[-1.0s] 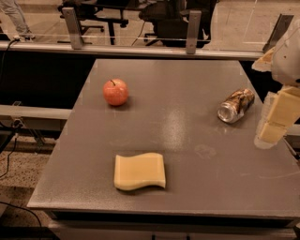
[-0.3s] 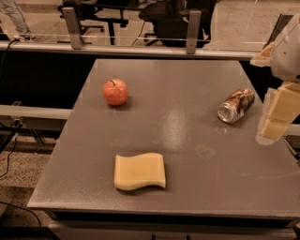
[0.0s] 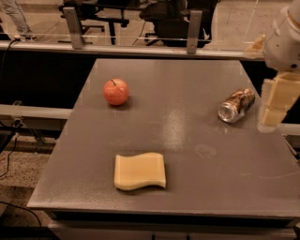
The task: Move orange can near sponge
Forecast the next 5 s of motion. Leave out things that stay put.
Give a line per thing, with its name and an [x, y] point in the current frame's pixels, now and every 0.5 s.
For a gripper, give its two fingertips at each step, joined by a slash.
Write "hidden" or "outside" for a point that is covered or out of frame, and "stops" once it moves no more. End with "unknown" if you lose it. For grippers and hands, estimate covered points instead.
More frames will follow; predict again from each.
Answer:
orange can: [236, 106] [236, 106] [236, 106] [236, 106] [236, 106] [236, 106] [236, 106] [236, 106] [234, 106] [225, 111] [216, 121]
robot gripper: [244, 53]/[265, 129] [240, 44]/[273, 113] [236, 45]/[281, 104] [234, 58]/[285, 110] [231, 70]/[282, 117] [226, 80]/[277, 122] [220, 85]/[271, 124] [221, 94]/[255, 120] [224, 98]/[247, 117] [216, 102]/[238, 122] [208, 112]/[230, 133]

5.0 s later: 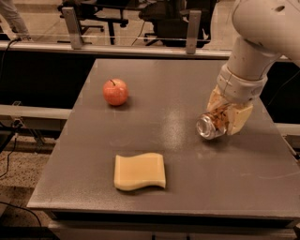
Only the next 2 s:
orange can: [216, 121] [206, 133] [198, 142] [192, 145] [187, 146]
robot gripper: [208, 112]/[230, 133] [199, 123]/[221, 145] [191, 130]/[212, 153] [185, 132]/[207, 157] [180, 133]/[202, 158]

